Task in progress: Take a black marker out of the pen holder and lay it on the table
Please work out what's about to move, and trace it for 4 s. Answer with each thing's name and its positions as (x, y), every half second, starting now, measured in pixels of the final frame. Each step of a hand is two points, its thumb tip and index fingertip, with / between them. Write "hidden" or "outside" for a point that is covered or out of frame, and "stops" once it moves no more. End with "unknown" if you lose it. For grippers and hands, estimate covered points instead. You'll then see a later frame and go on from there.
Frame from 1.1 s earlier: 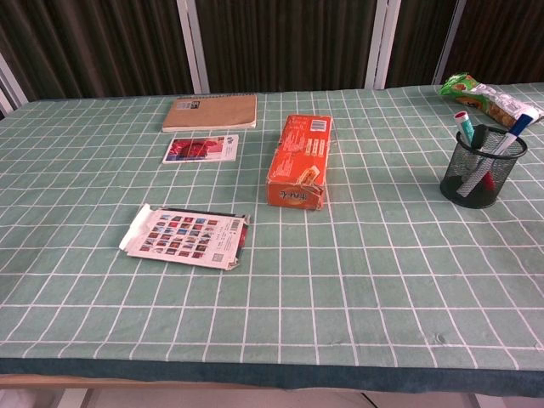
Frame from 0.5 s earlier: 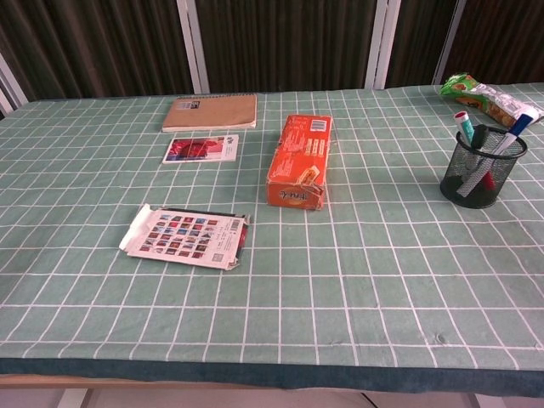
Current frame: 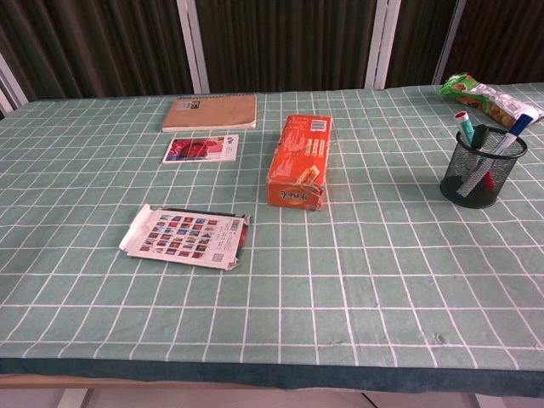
white marker with black cap: (471, 159) (471, 159) (471, 159) (473, 159) (476, 143) (466, 126) (484, 164) (487, 204) (477, 218)
black and grey robot hand: outside (508, 137)/(503, 108) (484, 139)/(480, 127) (481, 140)/(474, 143) (485, 122)/(478, 127) (483, 105)/(471, 112) (495, 149)/(485, 155) (501, 191)/(475, 135) outside

